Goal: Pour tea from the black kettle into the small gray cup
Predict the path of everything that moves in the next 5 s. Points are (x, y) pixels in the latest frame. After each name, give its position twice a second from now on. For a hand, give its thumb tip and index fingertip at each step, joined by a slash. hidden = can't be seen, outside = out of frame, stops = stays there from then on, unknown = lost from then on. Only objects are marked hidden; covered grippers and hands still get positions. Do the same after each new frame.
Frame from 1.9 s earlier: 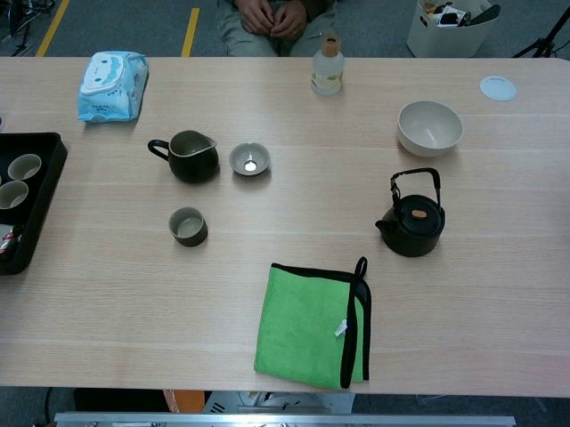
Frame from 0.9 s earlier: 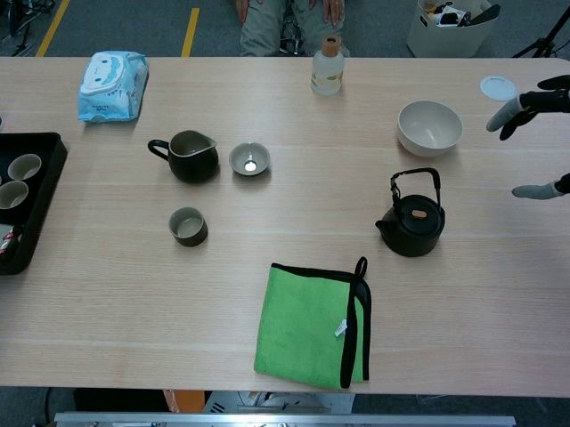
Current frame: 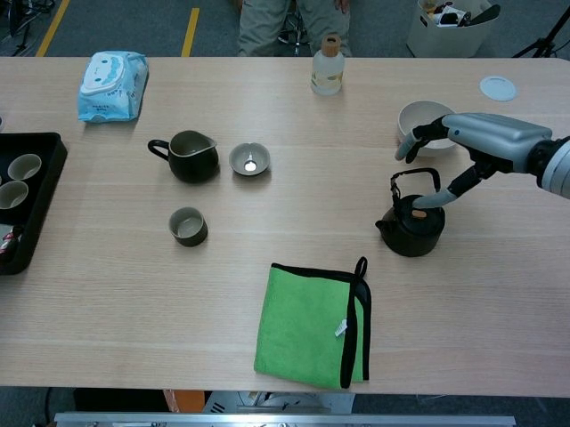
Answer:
right robot hand: (414, 205)/(397, 158) (407, 206)/(394, 160) (408, 213)/(394, 168) (427, 224)/(411, 177) (434, 239)/(416, 185) (437, 251)/(414, 197) (452, 267)/(424, 215) (450, 280)/(421, 229) (452, 296)/(422, 244) (451, 308)/(422, 250) (453, 315)/(424, 254)

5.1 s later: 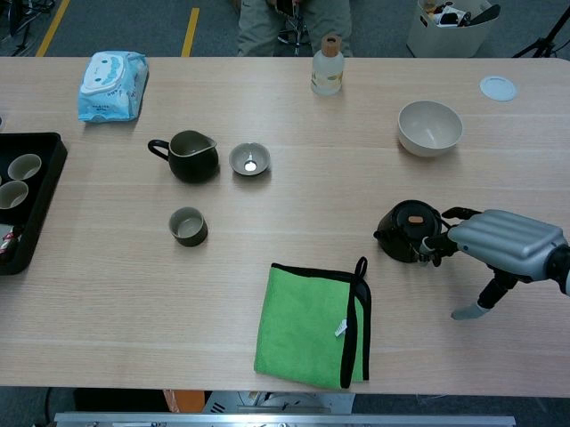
black kettle: (413, 232) (420, 240) (421, 243) (419, 241) (420, 242) (419, 220) (431, 211) (436, 207) (434, 195) (439, 188) (457, 172)
right robot hand: (453, 316)/(425, 255) (458, 306)/(445, 272) (455, 298)/(457, 277) (445, 282)/(467, 256) (436, 267)/(462, 238) (432, 236)/(469, 203) (418, 208)/(477, 185) (417, 193)/(481, 177) (420, 171)/(482, 166) (428, 168)/(488, 161) (442, 158)/(503, 151)

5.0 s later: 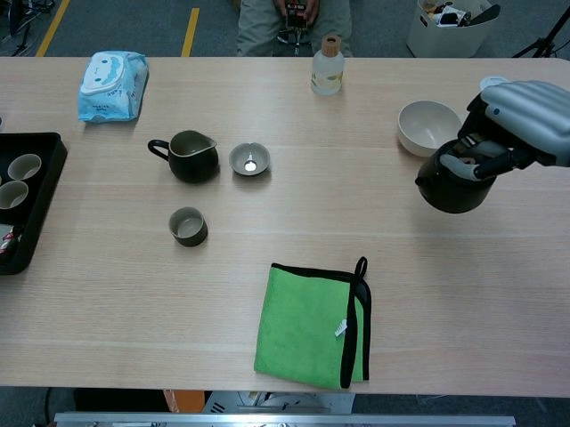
black kettle: (457, 173) (465, 169) (476, 163) (482, 159) (485, 158) (490, 156) (493, 156) (496, 157) (498, 157) (497, 157) (495, 153)
left robot hand: outside outside (18, 209)/(43, 145) (96, 227)/(126, 190) (129, 235)/(158, 199) (149, 235)/(179, 201) (161, 240)/(191, 205) (170, 242)/(199, 209) (177, 244)/(202, 215) (180, 243)/(205, 215) (188, 240)/(212, 212)
right robot hand: (442, 158)/(502, 151) (451, 152)/(516, 145) (461, 144)/(527, 139) (467, 139)/(535, 133) (471, 137)/(539, 131) (477, 135)/(546, 129) (480, 134)/(549, 127) (485, 134)/(554, 127) (487, 134)/(556, 127) (486, 135)/(555, 128) (485, 130)/(557, 122)

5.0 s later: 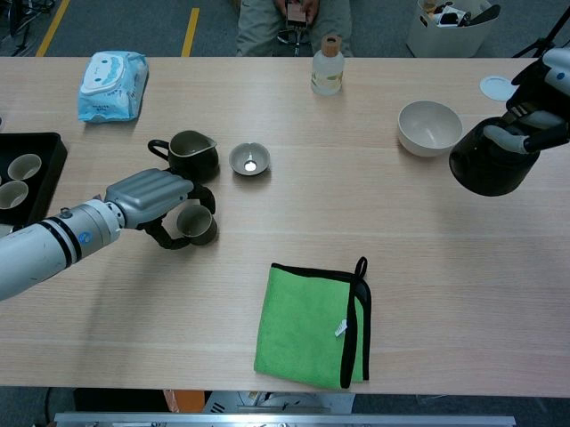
black kettle: (495, 152) (493, 147) (495, 143) (499, 144) (502, 144) (503, 142) (502, 140) (462, 150) (404, 162) (360, 169) (333, 174)
small gray cup: (197, 225) (224, 225) (251, 230) (261, 228) (265, 226) stops
left robot hand: (189, 240)/(213, 212) (216, 240)/(241, 212) (243, 245)/(269, 217) (253, 242)/(277, 214) (257, 240)/(281, 213) (258, 239)/(290, 199) (226, 215)/(258, 171) (146, 182)/(174, 131) (97, 172)/(123, 116) (81, 167)/(105, 108) (78, 164)/(100, 104)
right robot hand: (485, 130)/(558, 122) (484, 122)/(558, 114) (486, 117)/(559, 109) (490, 117)/(563, 109) (493, 117)/(565, 109) (494, 116)/(566, 108) (493, 112)/(564, 103) (448, 129)/(517, 118) (384, 149)/(444, 135) (335, 159)/(383, 144) (304, 167)/(345, 152)

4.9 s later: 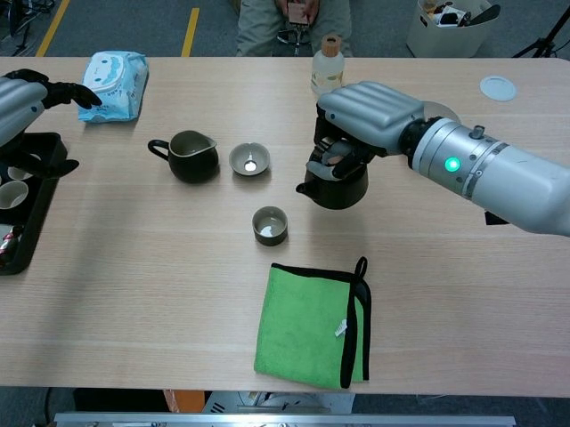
black kettle: (336, 173) (321, 180) (308, 176) (305, 178) (307, 173) (308, 174) (305, 177) (314, 179) (358, 172) (373, 180) (371, 190)
left robot hand: (77, 164)/(100, 104) (80, 165)/(102, 105) (84, 165)/(106, 105) (85, 165)/(107, 106) (87, 167)/(110, 107) (89, 169)/(111, 108) (89, 172)/(112, 112) (96, 175)/(119, 117) (102, 180)/(127, 123) (105, 187)/(130, 131) (106, 191)/(131, 136)
right robot hand: (308, 165)/(350, 149) (289, 178)/(323, 163) (275, 180)/(305, 164) (272, 184)/(298, 167) (273, 181)/(300, 164) (274, 181)/(301, 164) (272, 182)/(304, 165) (285, 173)/(325, 159) (332, 163)/(373, 151) (350, 172)/(389, 162) (350, 184)/(388, 175)

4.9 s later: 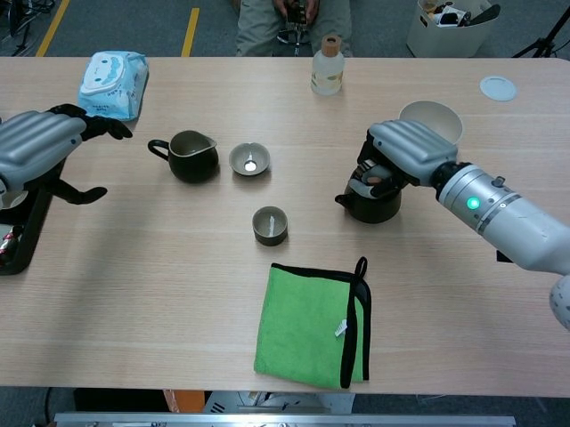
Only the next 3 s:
black kettle: (371, 189) (371, 195) (368, 199) stops
left robot hand: (106, 190)/(131, 135) (107, 193)/(133, 139) (107, 193)/(133, 140) (110, 193)/(134, 140) (110, 191)/(135, 138) (106, 189)/(131, 133) (87, 180)/(113, 114)
right robot hand: (350, 182)/(388, 173) (351, 189)/(388, 181) (350, 193)/(385, 185) (354, 197)/(361, 181) (357, 195)/(356, 172) (359, 193)/(336, 137) (379, 177)/(355, 110)

